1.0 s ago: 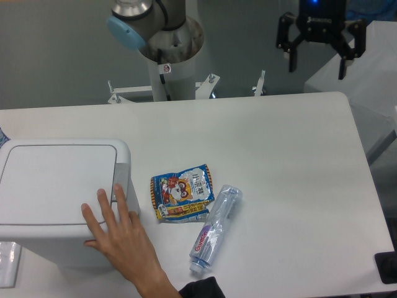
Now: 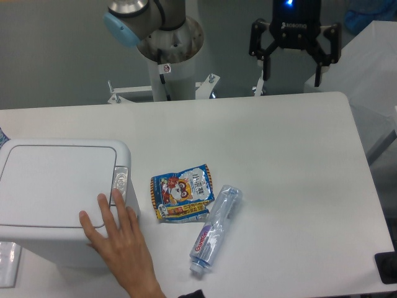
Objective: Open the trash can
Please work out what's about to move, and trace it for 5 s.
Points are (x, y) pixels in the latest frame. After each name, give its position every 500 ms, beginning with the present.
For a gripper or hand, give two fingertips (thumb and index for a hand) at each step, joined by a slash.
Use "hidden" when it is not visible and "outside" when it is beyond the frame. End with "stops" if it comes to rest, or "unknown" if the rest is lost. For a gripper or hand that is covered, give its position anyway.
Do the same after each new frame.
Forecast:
white trash can with lid: (67, 202) (66, 196) stops
human hand: (85, 244)/(82, 212) (57, 278)/(70, 253) outside outside outside outside outside outside outside outside outside
gripper: (318, 84)/(270, 78) (309, 91)/(260, 87) (306, 95)/(256, 91) (259, 143)/(210, 144) (206, 181)/(159, 184) (182, 187)/(134, 189) (174, 186)/(127, 188) (170, 187)/(123, 188) (170, 187)/(123, 189) (170, 187)/(123, 189) (203, 179)/(149, 182)

